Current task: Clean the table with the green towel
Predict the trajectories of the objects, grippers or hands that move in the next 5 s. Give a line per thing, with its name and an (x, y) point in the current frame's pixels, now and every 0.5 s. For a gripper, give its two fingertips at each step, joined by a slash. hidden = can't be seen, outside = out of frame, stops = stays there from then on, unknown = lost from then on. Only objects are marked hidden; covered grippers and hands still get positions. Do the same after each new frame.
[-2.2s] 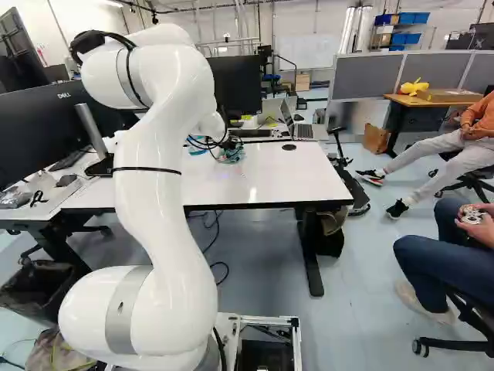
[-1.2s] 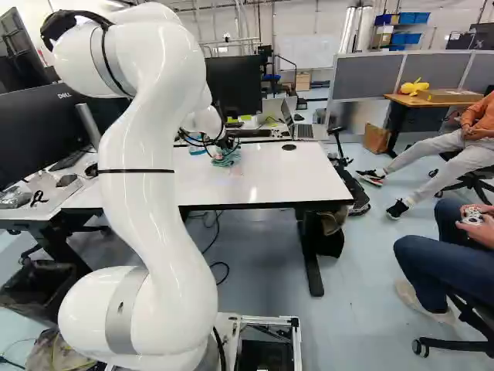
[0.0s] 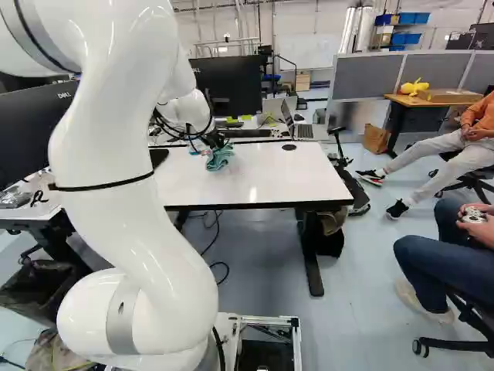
green towel: (220, 158) (218, 162) (220, 164) (223, 166) (228, 165) (231, 165) (232, 169) (232, 172) stops
robot's right gripper: (220, 150)/(224, 150) (218, 154)/(221, 154) (218, 158)/(222, 158) (225, 156)/(229, 156) (231, 152)/(234, 153) (232, 155)/(235, 155) (233, 161)/(236, 161) (233, 166)/(237, 166) (233, 168)/(237, 168) (233, 168)/(237, 168) (240, 166)/(243, 167)

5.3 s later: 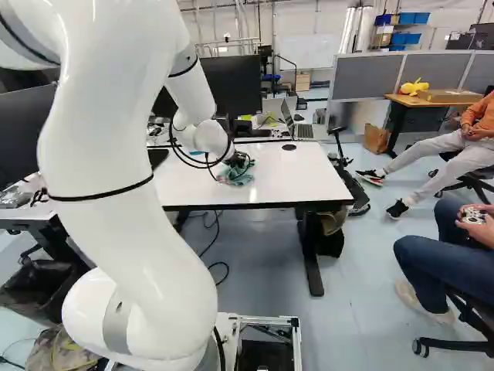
robot's right gripper: (241, 168)/(244, 169) (234, 173)/(238, 173) (230, 169)/(233, 169) (235, 165)/(238, 165) (241, 168)/(244, 168) (242, 173)/(245, 174) (232, 172)/(236, 172) (233, 167)/(236, 167) (240, 167)/(243, 167) (239, 162)/(242, 162) (235, 164)/(239, 164)

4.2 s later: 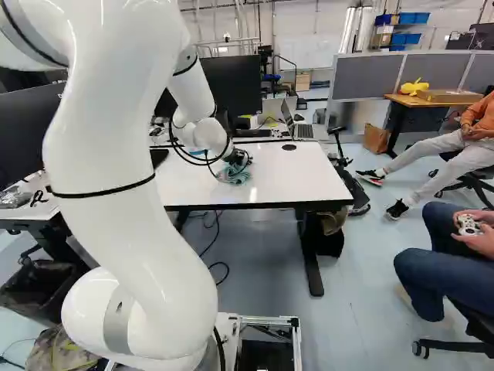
green towel: (235, 175) (232, 176) (230, 177) (231, 178) (234, 180) (245, 172) (259, 167) (272, 162) (285, 160) (296, 159) (302, 167)
robot's right gripper: (239, 165)/(243, 165) (238, 161)/(242, 162) (232, 167)/(236, 167) (231, 173)/(235, 173) (237, 171)/(241, 172) (249, 162)/(253, 163) (263, 159)/(267, 159) (276, 156)/(279, 157) (288, 153)/(292, 154) (300, 152)/(304, 153) (303, 150)/(310, 152)

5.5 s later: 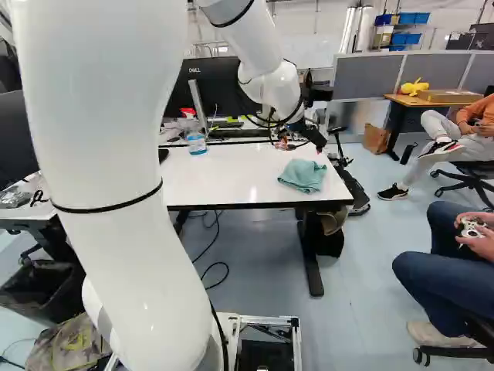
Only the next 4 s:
robot's right gripper: (293, 146)/(320, 154) (289, 145)/(320, 154) (282, 147)/(313, 155) (270, 150)/(301, 157) (253, 156)/(284, 161) (235, 164)/(267, 167) (222, 171)/(255, 173) (214, 176)/(247, 176) (211, 178)/(245, 178)

